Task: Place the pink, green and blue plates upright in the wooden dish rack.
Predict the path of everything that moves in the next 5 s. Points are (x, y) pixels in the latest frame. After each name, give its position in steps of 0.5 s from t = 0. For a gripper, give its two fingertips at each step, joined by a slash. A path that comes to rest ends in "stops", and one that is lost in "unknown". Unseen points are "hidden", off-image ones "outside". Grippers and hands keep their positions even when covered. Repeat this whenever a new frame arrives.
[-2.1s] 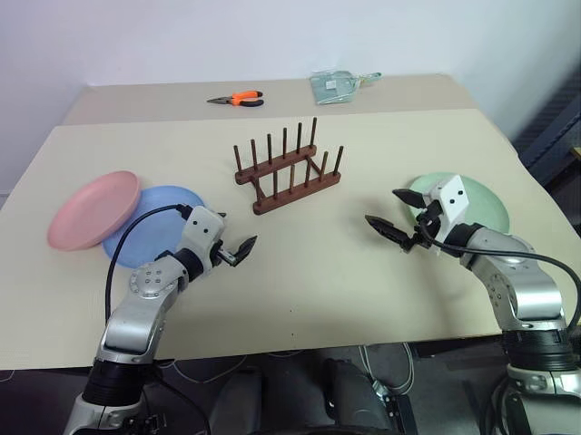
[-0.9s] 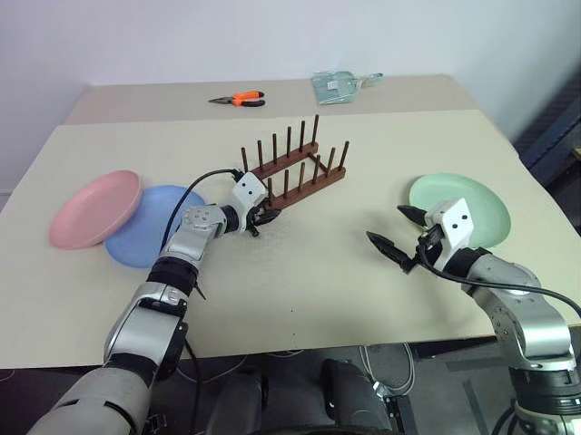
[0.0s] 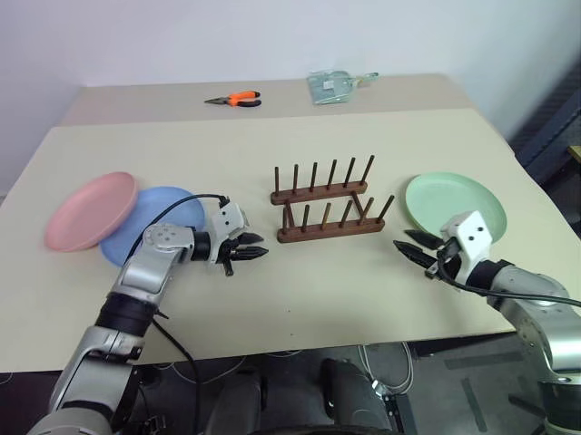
wooden dish rack: (330, 205) (332, 200) (329, 187) stops
pink plate: (94, 210) (94, 210) (94, 210) (94, 210) (99, 199) (103, 189) (106, 182) (109, 179) (114, 168) (216, 115) (297, 100)
left gripper: (269, 251)/(264, 238) (293, 252)/(289, 247) (264, 204)/(254, 204) (123, 109)/(116, 118) (114, 146)/(110, 155) (105, 184)/(104, 193) (95, 203)/(97, 216) (91, 190)/(98, 213) (107, 198)/(108, 205) (182, 134)/(181, 139) (249, 105)/(247, 111)
right gripper: (393, 241)/(404, 231) (362, 236)/(365, 233) (357, 223)/(364, 214) (329, 231)/(350, 197) (327, 233)/(348, 200) (326, 235)/(347, 203) (325, 235)/(347, 205) (325, 235)/(347, 204) (324, 235)/(347, 205) (325, 162)/(327, 182) (320, 133)/(319, 159)

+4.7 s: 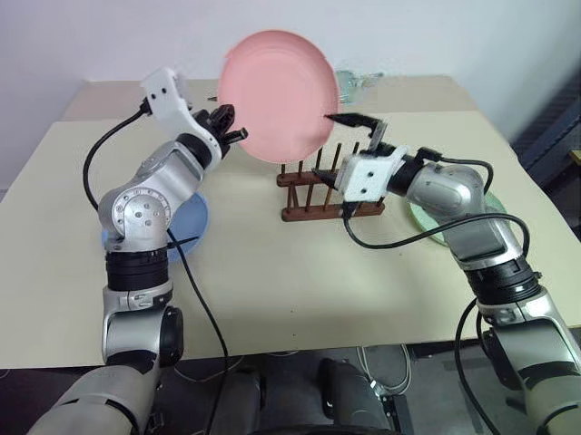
pink plate: (278, 97) (310, 101) (358, 100) (405, 98) (387, 134) (381, 151) stops
green plate: (458, 210) (458, 210) (458, 210) (458, 210) (458, 210) (458, 210) (458, 210) (501, 148) (421, 78) (345, 102) (339, 149)
left gripper: (232, 106)/(230, 111) (261, 105)/(258, 111) (278, 166)/(267, 155) (295, 227)/(277, 199) (304, 240)/(286, 210) (314, 250)/(291, 213) (320, 251)/(300, 214) (321, 252)/(302, 215) (304, 250)/(283, 215) (294, 248)/(273, 215) (298, 248)/(275, 216)
right gripper: (324, 116)/(311, 169) (318, 145)/(324, 152) (361, 130)/(368, 135) (404, 115)/(412, 117) (389, 132)/(409, 130) (394, 149)/(412, 144) (406, 210)/(417, 207) (452, 169)/(460, 166) (404, 65)/(413, 64) (345, 66)/(354, 67) (336, 101)/(344, 100)

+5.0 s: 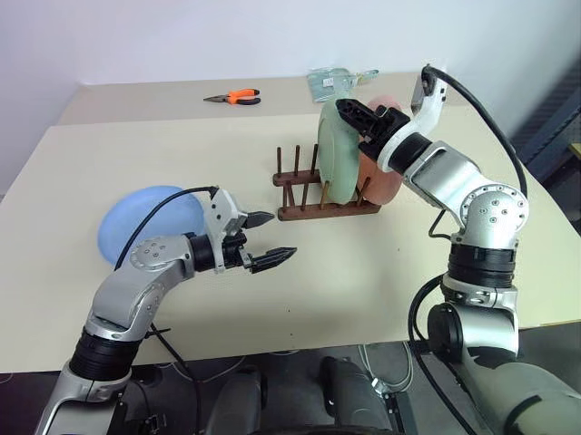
blue plate: (153, 227) (149, 229) (195, 189) (242, 148) (271, 117) (261, 114) (271, 112) (271, 75) (284, 63) (290, 119) (292, 156)
left gripper: (298, 248)/(275, 216) (185, 144)/(153, 163) (196, 134)/(175, 148) (208, 124)/(196, 133) (214, 105)/(210, 112) (204, 104)/(200, 111) (213, 101)/(209, 108) (93, 61)/(61, 74) (239, 230)/(216, 217) (252, 236)/(231, 221) (253, 233)/(232, 217)
right gripper: (336, 101)/(344, 100) (362, 44)/(417, 8) (333, 78)/(363, 78) (304, 112)/(309, 148) (283, 149)/(281, 187) (285, 149)/(283, 204) (283, 172)/(289, 179) (271, 150)/(276, 157) (280, 74)/(289, 76) (282, 108)/(291, 109) (273, 102)/(305, 97)

